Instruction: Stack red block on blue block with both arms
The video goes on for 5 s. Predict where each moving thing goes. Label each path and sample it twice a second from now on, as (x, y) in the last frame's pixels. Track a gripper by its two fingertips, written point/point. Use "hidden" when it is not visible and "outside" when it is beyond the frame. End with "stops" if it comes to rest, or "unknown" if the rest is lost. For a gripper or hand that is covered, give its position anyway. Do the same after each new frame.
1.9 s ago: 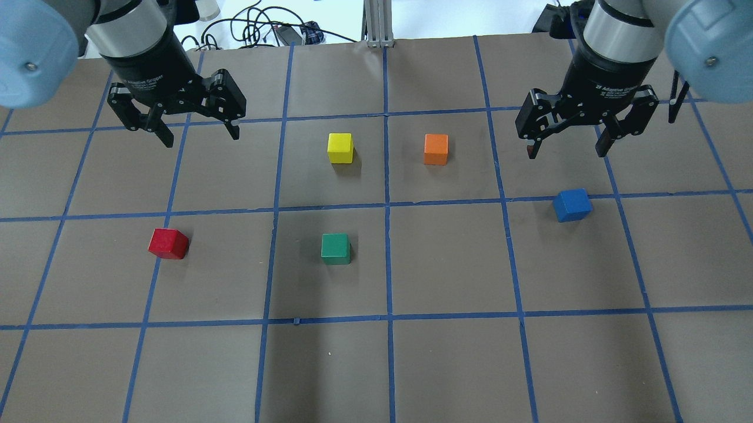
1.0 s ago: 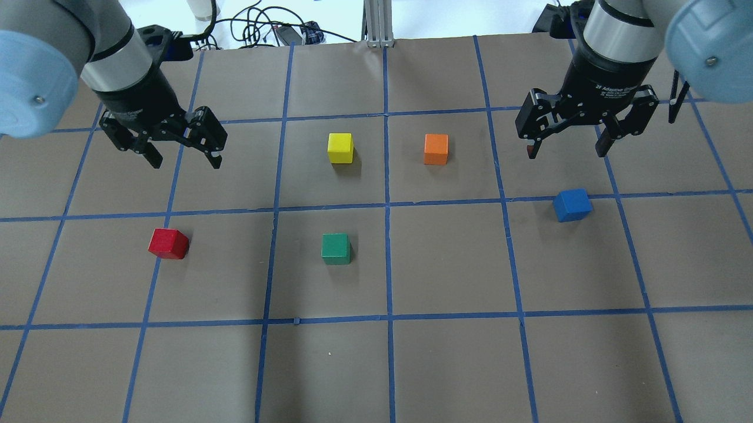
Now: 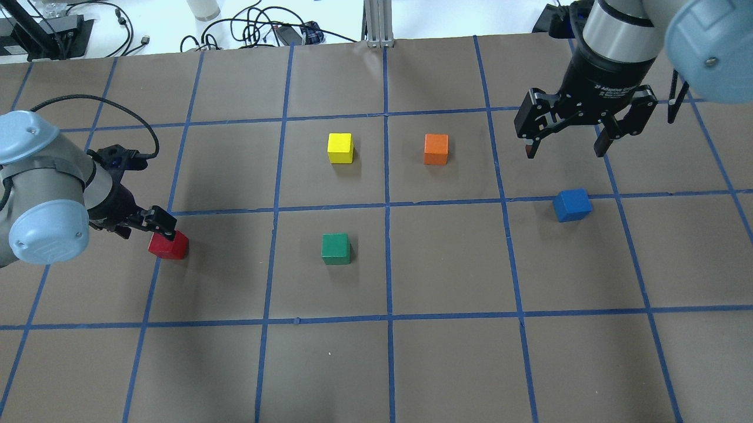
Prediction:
red block: (169, 243) (168, 241) (166, 238) (206, 214) (292, 187) (356, 188) (378, 199) (391, 203) stops
robot's left gripper: (129, 234)/(171, 235) (141, 234)/(178, 237) (152, 234)/(177, 236) (189, 208)/(212, 210) (278, 180)/(304, 177) (345, 184)/(370, 181) (364, 193)/(389, 192) (363, 193)/(395, 188) (324, 158)/(369, 152) (219, 129)/(269, 128) (162, 138)/(223, 136)
robot's right gripper: (531, 154)/(594, 153) (530, 154)/(593, 153) (530, 154)/(593, 153) (530, 154)/(593, 153) (530, 155)/(593, 154) (531, 155)/(594, 154) (532, 159)/(594, 157) (532, 159)/(595, 158) (532, 160)/(594, 159) (525, 167)/(586, 167) (494, 155)/(551, 165)

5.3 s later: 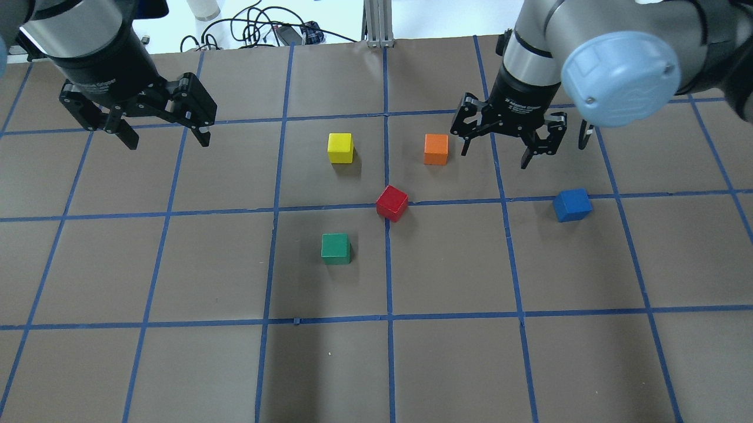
red block: (393, 203) (393, 203) (393, 203) (393, 203) (393, 203) (391, 203) (389, 200) (400, 187) (456, 174) (517, 166) (570, 171)
robot's right gripper: (466, 152)/(520, 165) (413, 164)/(461, 177) (393, 176)/(437, 188) (385, 180)/(425, 194) (376, 188)/(415, 203) (373, 192)/(409, 208) (375, 198)/(397, 209) (386, 185)/(410, 195) (434, 169)/(462, 176) (503, 167)/(533, 168) (562, 174)/(590, 173)

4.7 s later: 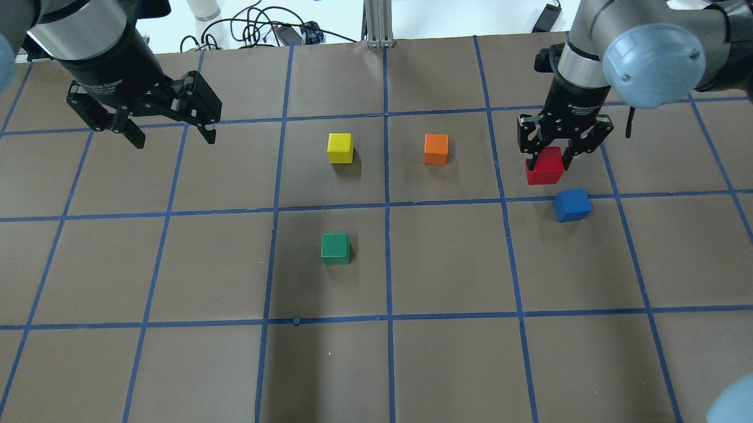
red block: (545, 166) (586, 175) (593, 180) (585, 183) (583, 185) stops
robot's right gripper: (529, 167)/(559, 168) (577, 178)/(604, 175) (585, 182)/(611, 177) (575, 184)/(601, 183) (572, 186)/(598, 185) (573, 188)/(600, 187) (573, 189)/(599, 188) (568, 187)/(607, 186) (570, 175)/(616, 173) (549, 155)/(600, 149) (531, 145)/(587, 138)

